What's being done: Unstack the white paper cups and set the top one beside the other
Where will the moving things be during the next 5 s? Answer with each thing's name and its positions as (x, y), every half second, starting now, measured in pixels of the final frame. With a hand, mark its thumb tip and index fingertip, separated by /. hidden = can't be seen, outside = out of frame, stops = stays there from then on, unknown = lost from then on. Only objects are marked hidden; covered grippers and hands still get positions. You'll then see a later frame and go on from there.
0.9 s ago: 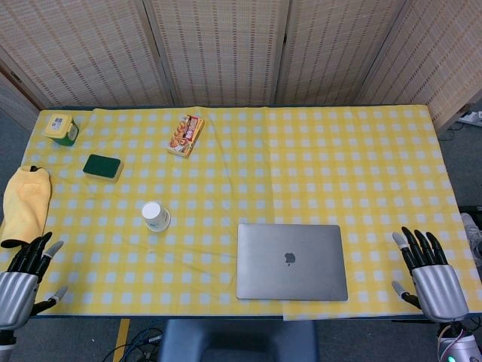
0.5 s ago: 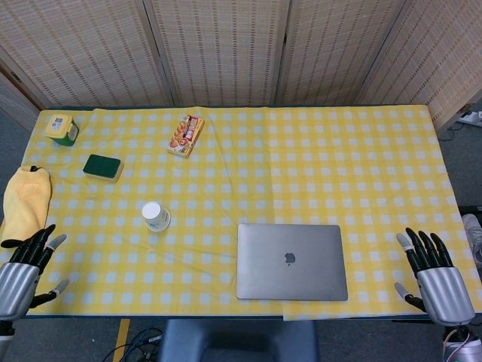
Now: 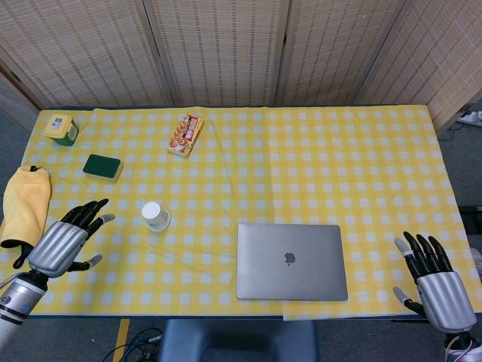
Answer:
white paper cup: (156, 216) (156, 216) (156, 216) (156, 216) (156, 216) (156, 216) (156, 217) (156, 217) (154, 215) (142, 207) (126, 204)
left robot hand: (101, 256)/(114, 216) (128, 238)/(145, 206) (140, 228)/(156, 198) (146, 224)/(162, 196) (146, 223)/(161, 198) (145, 223)/(159, 200) (149, 223)/(160, 203) (149, 223)/(161, 204) (147, 222)/(158, 202) (134, 216)/(145, 194) (118, 214)/(127, 191)
right robot hand: (395, 288)/(396, 239) (388, 287)/(386, 238) (390, 283)/(389, 234) (392, 282)/(391, 232) (392, 281)/(393, 232) (393, 281)/(393, 232) (393, 281)/(394, 232) (393, 282)/(394, 232) (394, 283)/(395, 233) (392, 283)/(393, 234) (388, 284)/(388, 235)

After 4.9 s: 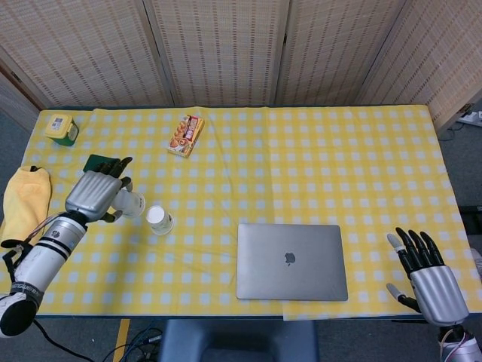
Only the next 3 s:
white paper cup: (128, 202) (116, 211) (118, 219) stops
left robot hand: (120, 213)/(130, 189) (109, 219)/(117, 197) (111, 225)/(118, 205) (112, 226)/(119, 206) (115, 228)/(128, 191) (105, 248)/(116, 200) (69, 288)/(69, 244)

